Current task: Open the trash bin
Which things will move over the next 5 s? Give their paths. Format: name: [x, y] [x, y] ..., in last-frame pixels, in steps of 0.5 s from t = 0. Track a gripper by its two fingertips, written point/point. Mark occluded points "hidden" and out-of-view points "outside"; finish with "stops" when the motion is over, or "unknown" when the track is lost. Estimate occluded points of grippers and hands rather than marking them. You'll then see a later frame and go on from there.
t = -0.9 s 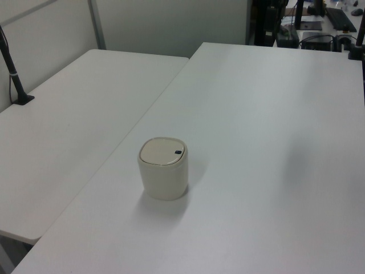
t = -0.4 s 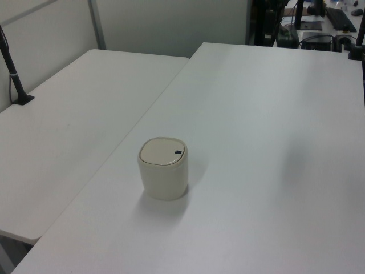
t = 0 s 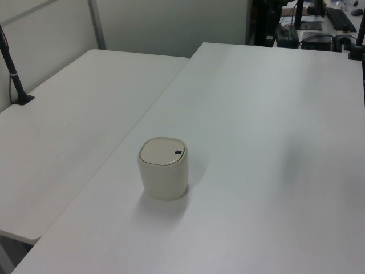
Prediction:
gripper: [273, 36]/[269, 47] [259, 55]/[259, 64] [222, 81]/[222, 81] [188, 115]/[188, 115] [179, 142]/[178, 142] [175, 151]/[175, 151] [173, 154]/[173, 154] [170, 146]/[169, 146] [187, 99]/[187, 99] [236, 66]/[235, 67] [282, 35]/[273, 40]

